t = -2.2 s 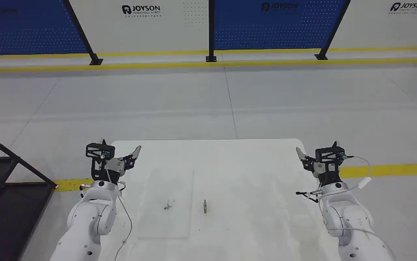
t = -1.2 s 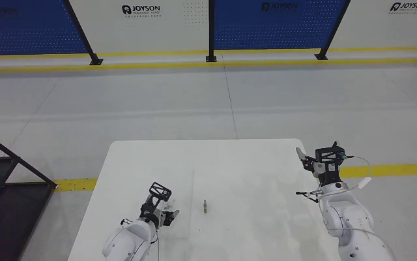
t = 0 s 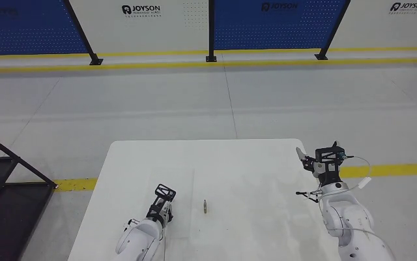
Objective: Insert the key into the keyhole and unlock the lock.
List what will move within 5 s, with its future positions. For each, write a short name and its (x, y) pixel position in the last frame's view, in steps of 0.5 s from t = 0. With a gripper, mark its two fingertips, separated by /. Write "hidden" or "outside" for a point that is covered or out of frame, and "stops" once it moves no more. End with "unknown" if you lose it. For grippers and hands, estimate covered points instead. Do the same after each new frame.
small silver key: hidden hidden hidden hidden (158, 184) (158, 184) (158, 184) (158, 184) (158, 184) (172, 188) (183, 191)
brass padlock: (205, 206) (205, 206) (205, 206) (205, 206) (205, 206) (205, 206) (205, 206) hidden (225, 184) (230, 187) (231, 189)
robot's left gripper: (163, 202)/(172, 207) (166, 204)/(168, 205) (164, 199)/(165, 199) (164, 183)/(164, 183) (156, 184)/(157, 184) (156, 184)/(157, 184) (156, 184)/(157, 184) (156, 184)/(157, 184) (156, 184)/(157, 184) (171, 186)/(171, 187) (178, 191)/(178, 192)
robot's right gripper: (293, 149)/(334, 144) (293, 149)/(334, 144) (293, 149)/(334, 144) (271, 165)/(308, 151) (222, 210)/(249, 183) (199, 223)/(224, 196) (194, 219)/(218, 197) (198, 209)/(206, 203) (207, 190)/(208, 189) (229, 190)/(229, 189) (229, 189)/(229, 189)

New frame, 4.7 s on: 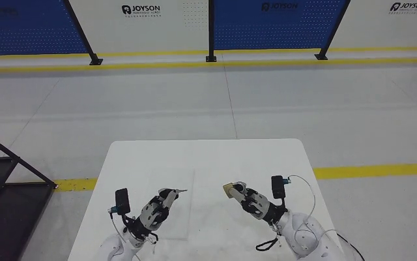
small silver key: (181, 191) (184, 191) (186, 185) (195, 185) (196, 186) (197, 187) (197, 187) (197, 187) (198, 186) (202, 180) (204, 180)
brass padlock: (233, 189) (230, 189) (214, 183) (214, 181) (211, 183) (208, 184) (206, 186) (206, 186) (207, 184) (210, 178) (212, 177)
robot's left gripper: (176, 191)/(176, 191) (179, 190)/(179, 191) (178, 185)/(178, 185) (188, 185)/(188, 186) (191, 185)/(191, 185) (193, 186)/(193, 186) (194, 184)/(194, 191) (194, 184)/(194, 191) (194, 183)/(194, 191) (186, 178)/(187, 203) (184, 177)/(183, 203)
robot's right gripper: (229, 189)/(229, 189) (225, 188)/(225, 188) (210, 182)/(211, 181) (210, 180)/(210, 179) (207, 181)/(207, 180) (203, 183)/(203, 183) (201, 185)/(201, 184) (201, 185)/(201, 184) (201, 185)/(201, 184) (206, 200)/(208, 175) (208, 193)/(209, 174)

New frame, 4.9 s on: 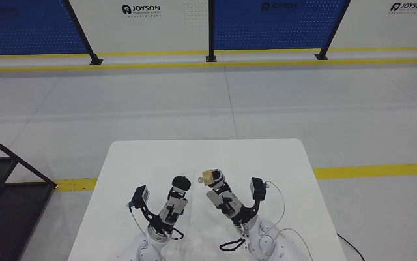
small silver key: (204, 179) (203, 184) (202, 190) (200, 191) (199, 192) (200, 192) (201, 191) stops
brass padlock: (212, 176) (211, 181) (209, 186) (207, 187) (206, 188) (206, 187) (208, 186) stops
robot's left gripper: (185, 177)/(184, 203) (182, 178)/(182, 204) (193, 186)/(194, 208) (197, 188)/(198, 201) (198, 194)/(198, 195) (199, 194)/(199, 194) (200, 193)/(200, 193) stops
robot's right gripper: (208, 196)/(210, 174) (209, 180)/(210, 180) (207, 184)/(207, 183) (205, 186)/(205, 185) (202, 187)/(202, 186) (203, 184)/(203, 184) (204, 182)/(205, 182) stops

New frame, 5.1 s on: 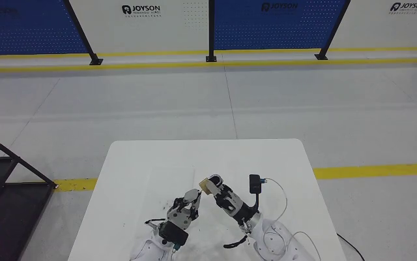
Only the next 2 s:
small silver key: (202, 189) (201, 190) (185, 212) (177, 225) (177, 224)
brass padlock: (209, 184) (208, 184) (188, 204) (177, 216) (178, 216)
robot's left gripper: (200, 191)/(201, 192) (169, 183)/(203, 212) (136, 181)/(162, 205) (128, 181)/(157, 199) (128, 181)/(157, 199)
robot's right gripper: (206, 181)/(206, 181) (208, 180)/(208, 180) (179, 205)/(179, 205) (169, 221)/(173, 217) (164, 223)/(187, 198)

